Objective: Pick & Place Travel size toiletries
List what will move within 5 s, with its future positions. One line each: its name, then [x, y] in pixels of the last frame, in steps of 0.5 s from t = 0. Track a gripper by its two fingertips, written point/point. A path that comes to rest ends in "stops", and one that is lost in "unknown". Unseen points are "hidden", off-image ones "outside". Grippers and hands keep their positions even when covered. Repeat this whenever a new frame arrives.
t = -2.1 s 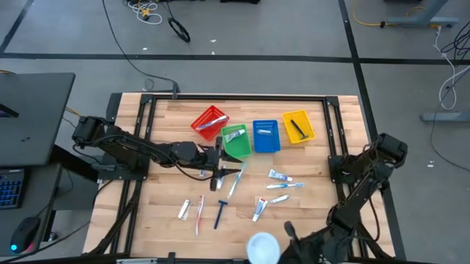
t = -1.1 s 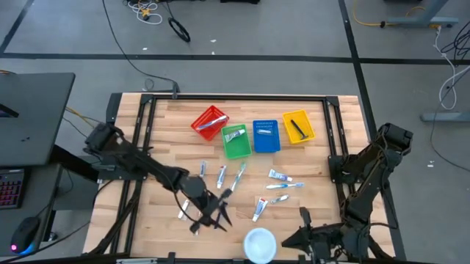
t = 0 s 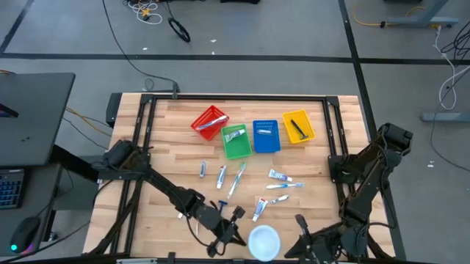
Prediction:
robot's left gripper: [246, 244]/[246, 244] [254, 230]/[253, 230] [234, 205]/[234, 206] [219, 180]/[219, 182] [207, 148]/[209, 152] [199, 162]/[202, 164] [191, 179]/[196, 182] [193, 199]/[198, 202] [196, 210]/[201, 213] [196, 206]/[201, 210] [195, 203]/[202, 209]
robot's right gripper: [286, 257]/[286, 257] [287, 261]/[287, 261] [278, 213]/[278, 213] [277, 174]/[278, 172] [282, 134]/[285, 131] [273, 131]/[276, 129] [259, 136]/[264, 129] [265, 134]/[271, 127] [263, 128]/[269, 120] [259, 124]/[265, 116] [260, 119]/[266, 112]

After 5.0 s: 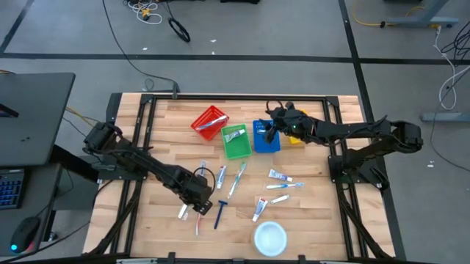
pink toothbrush: [199, 216] [199, 216] [196, 213] [193, 210] [195, 194] [206, 147] [208, 128] [207, 123] stops
robot's left gripper: [195, 204]/[201, 209] [196, 202]/[202, 207] [195, 206]/[202, 211] [197, 203]/[200, 205] [202, 191]/[203, 192] [209, 139]/[209, 140] [218, 110]/[218, 111] [214, 119]/[214, 120] [212, 117]/[213, 121] [205, 115]/[207, 120] [209, 133]/[212, 137]
robot's right gripper: [260, 119]/[266, 112] [258, 121]/[264, 114] [258, 121]/[264, 114] [258, 121]/[264, 114] [258, 121]/[264, 114] [258, 121]/[264, 114] [259, 120]/[265, 112] [259, 121]/[265, 113] [259, 121]/[265, 113] [259, 122]/[265, 115] [258, 134]/[262, 126]

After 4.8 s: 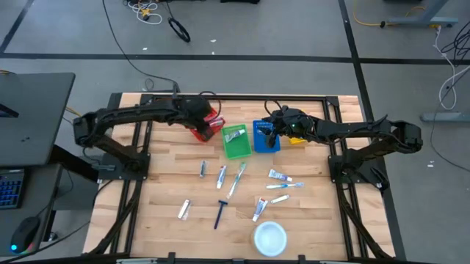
small toothpaste tube: [221, 177] [221, 177] [221, 177] [221, 177] [221, 177] [221, 177] hidden hidden hidden hidden [238, 145]
robot's left gripper: [205, 124]/[209, 128] [219, 151]/[223, 154] [226, 170]/[230, 176] [221, 163]/[227, 169] [221, 167]/[227, 173] [224, 170]/[226, 172] [226, 169]/[226, 170] [240, 149]/[241, 149] [242, 134]/[242, 134] [241, 133]/[242, 135] [236, 129]/[238, 134]
robot's right gripper: [258, 128]/[262, 120] [262, 145]/[264, 137] stops

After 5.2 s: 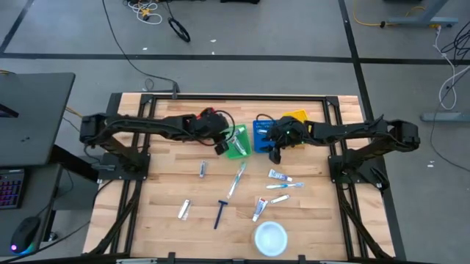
silver nail clipper: [203, 169] [203, 169] hidden hidden hidden hidden hidden hidden hidden hidden [244, 161]
robot's left gripper: [227, 128]/[229, 133] [218, 143]/[221, 147] [221, 145]/[223, 149] [210, 167]/[211, 171] [192, 188]/[195, 194] [193, 172]/[200, 178] [199, 164]/[206, 170] [198, 171]/[205, 176] [201, 172]/[203, 173] [227, 163]/[228, 167] [234, 162]/[234, 165]
robot's right gripper: [260, 150]/[262, 141] [256, 170]/[256, 160] [267, 189]/[266, 180] [264, 183]/[265, 174] [257, 178]/[258, 169] [254, 178]/[254, 168] [252, 164]/[255, 154] [252, 151]/[257, 142] [252, 151]/[257, 143] [249, 164]/[251, 155] [249, 170]/[249, 160]

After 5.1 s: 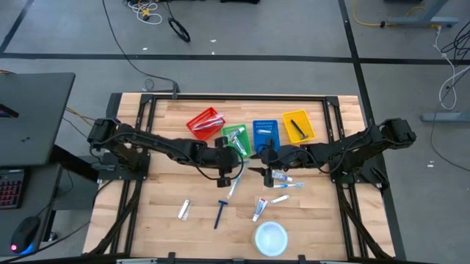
silver nail clipper: [244, 161] [246, 160] [247, 159] [248, 158] [248, 158] [248, 157] [254, 151] [261, 144] [266, 140] stops
robot's left gripper: [237, 161]/[238, 165] [241, 159]/[241, 162] [241, 158]/[241, 162] [242, 158]/[243, 162] [242, 158]/[243, 162] [242, 155]/[243, 162] [242, 152]/[243, 161] [242, 152]/[243, 161] [242, 152]/[243, 161] [234, 152]/[235, 161] [227, 168]/[231, 175]
robot's right gripper: [248, 168]/[249, 158] [246, 168]/[247, 158] [246, 164]/[247, 154] [246, 162]/[246, 156] [246, 161]/[246, 157] [247, 160]/[247, 157] [266, 138]/[268, 135] [266, 140]/[267, 137] [265, 139]/[268, 134] [261, 140]/[265, 133] [261, 170]/[260, 162]

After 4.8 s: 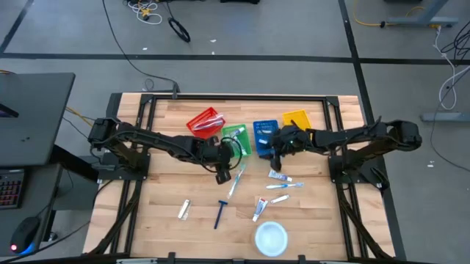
dark blue razor: [220, 214] [220, 214] [220, 214] [220, 214] [220, 213] hidden [247, 145] [251, 136] [256, 132] stops
robot's left gripper: [229, 157]/[231, 166] [218, 184]/[222, 191] [216, 203]/[222, 209] [217, 207]/[223, 213] [218, 208]/[221, 211] [227, 182]/[228, 184] [246, 145]/[246, 147] [250, 133]/[250, 135] stops
robot's right gripper: [259, 157]/[260, 149] [261, 173]/[260, 165] [260, 173]/[260, 164] [260, 170]/[260, 161] [260, 170]/[260, 161] [257, 169]/[257, 160] [247, 157]/[247, 147] [248, 137]/[249, 129] [241, 140]/[240, 132] [240, 140]/[240, 135] [240, 139]/[240, 137]

